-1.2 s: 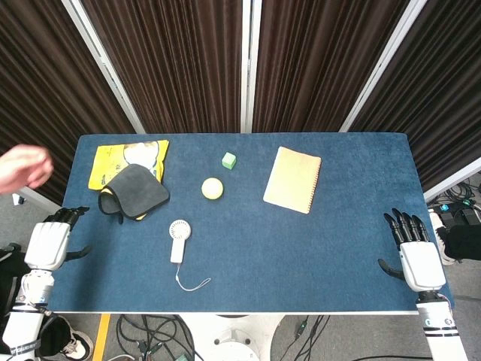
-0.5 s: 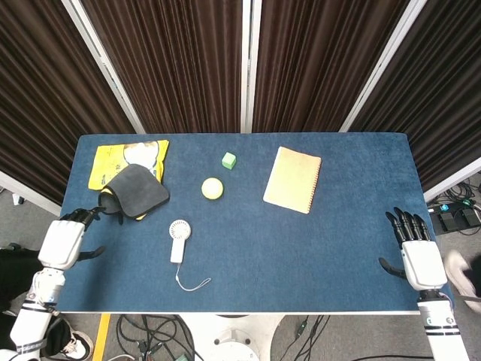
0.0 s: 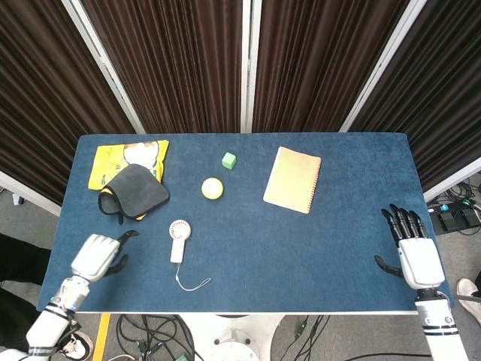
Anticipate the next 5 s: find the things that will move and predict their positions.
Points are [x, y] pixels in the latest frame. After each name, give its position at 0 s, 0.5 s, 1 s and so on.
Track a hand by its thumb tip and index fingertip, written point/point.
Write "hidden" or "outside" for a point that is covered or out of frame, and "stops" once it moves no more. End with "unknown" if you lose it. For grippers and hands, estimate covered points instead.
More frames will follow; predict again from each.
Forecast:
left robot hand: [127, 256]/[138, 233] [151, 256]/[164, 234] [158, 260]/[173, 240] [162, 262]/[178, 243] [163, 260]/[179, 241] [164, 260]/[179, 241] [163, 259]/[178, 240] [164, 259]/[179, 240] [166, 259]/[180, 240] [157, 255]/[169, 234] [131, 238]/[127, 215]

